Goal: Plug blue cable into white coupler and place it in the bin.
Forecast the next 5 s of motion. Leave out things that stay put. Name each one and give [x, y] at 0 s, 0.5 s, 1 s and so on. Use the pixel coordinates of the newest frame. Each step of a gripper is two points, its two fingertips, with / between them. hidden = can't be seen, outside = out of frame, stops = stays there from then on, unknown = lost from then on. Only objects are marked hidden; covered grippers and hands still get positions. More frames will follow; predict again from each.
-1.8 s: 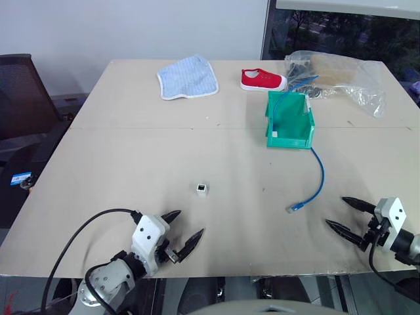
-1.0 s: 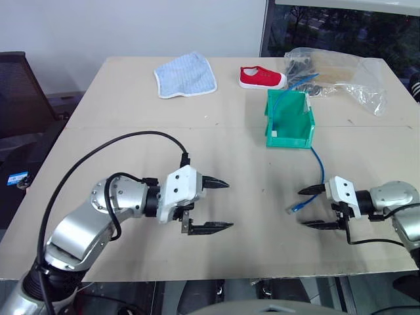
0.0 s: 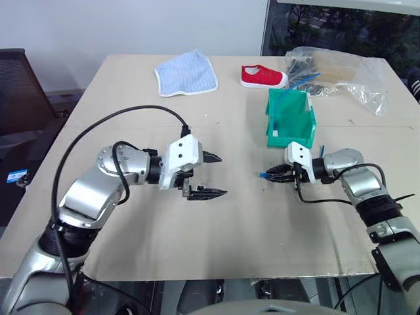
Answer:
blue network cable: [297, 171] [297, 171] [298, 172] [301, 172] [304, 176] [326, 152] [332, 145] [337, 146] [342, 149] [334, 146] [333, 140]
left gripper: [222, 160]/[228, 192] [248, 160]/[249, 188] [263, 164]/[262, 185] [265, 169]/[265, 180] [269, 177]/[268, 180] [291, 160]/[290, 164] [295, 151]/[295, 155] [285, 130]/[288, 142] [216, 159]/[235, 180] [188, 184]/[215, 195] [198, 181]/[224, 192]
right gripper: [266, 172]/[265, 178] [300, 174]/[289, 194] [317, 181]/[299, 203] [315, 185]/[298, 208] [313, 191]/[296, 213] [300, 165]/[289, 174] [303, 147]/[299, 150] [303, 148]/[300, 150] [307, 150]/[304, 153] [300, 150]/[297, 152] [300, 145]/[297, 148]

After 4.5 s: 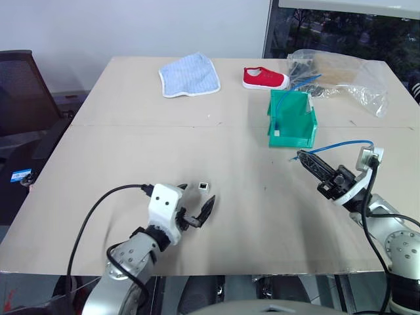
blue network cable: [334, 146] [333, 140] [334, 131] [297, 125] [286, 129] [286, 130] [287, 132] [288, 133] [291, 120] [293, 102] [295, 85]
white coupler: [202, 190] [202, 190] [204, 188] [244, 169] [257, 173] [257, 173] [257, 174] [257, 174] [260, 162] [263, 147] [266, 132]
left gripper: [188, 184]/[215, 195] [198, 181]/[224, 192] [205, 186]/[214, 187] [249, 170]/[253, 175] [259, 175]/[263, 182] [259, 175]/[262, 182] [259, 175]/[262, 182] [259, 175]/[262, 182] [258, 163]/[264, 175] [258, 148]/[266, 165] [258, 133]/[268, 156]
right gripper: [300, 150]/[297, 152] [300, 145]/[297, 148] [299, 136]/[297, 139] [261, 150]/[259, 156] [255, 161]/[255, 167] [256, 161]/[255, 167] [257, 162]/[257, 168] [259, 163]/[258, 169] [261, 150]/[261, 155] [265, 132]/[264, 137] [268, 115]/[268, 119]

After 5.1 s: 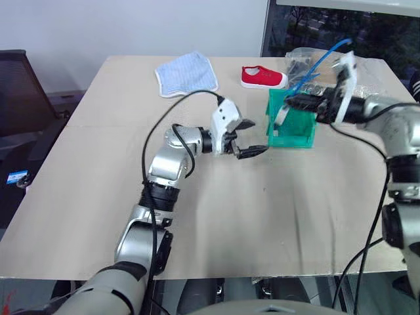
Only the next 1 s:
blue network cable: [313, 70] [295, 96] [294, 98]
white coupler: [282, 116] [279, 127] [280, 125]
left gripper: [255, 123]/[269, 147] [252, 104]/[276, 123] [222, 107]/[245, 128]
right gripper: [285, 98]/[284, 102] [291, 94]/[291, 98] [333, 102]/[312, 119]

